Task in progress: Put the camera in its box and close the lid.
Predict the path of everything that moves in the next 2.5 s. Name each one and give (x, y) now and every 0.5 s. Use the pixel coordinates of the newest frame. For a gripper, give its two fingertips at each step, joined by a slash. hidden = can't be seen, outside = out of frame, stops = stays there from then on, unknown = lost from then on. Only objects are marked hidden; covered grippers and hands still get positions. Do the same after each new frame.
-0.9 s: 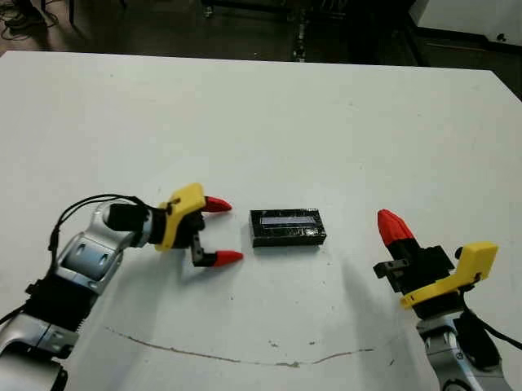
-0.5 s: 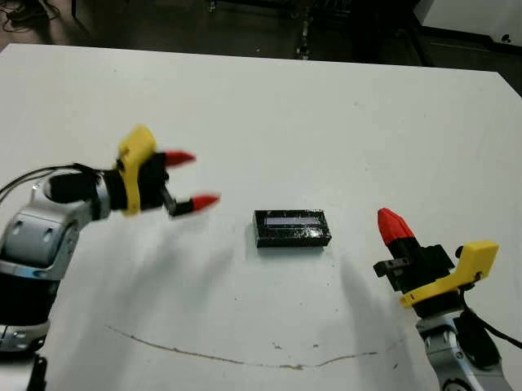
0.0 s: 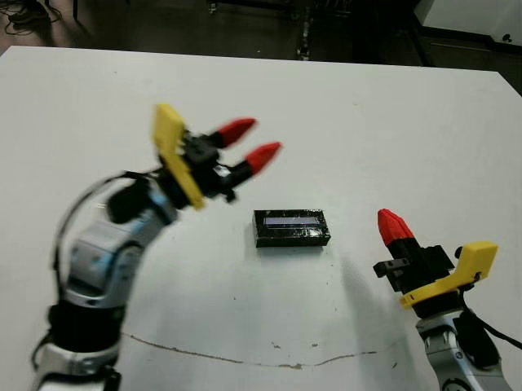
left gripper: (256, 121)/(282, 144) (283, 183)/(293, 193) (294, 210)/(296, 214) (285, 203)/(288, 206) (232, 163)/(235, 166) (171, 123)/(175, 125)
right gripper: (378, 211)/(383, 209) (379, 212)/(384, 210) (378, 213)/(383, 211) (377, 212)/(382, 210) (384, 203)/(389, 201) (392, 190)/(397, 188)

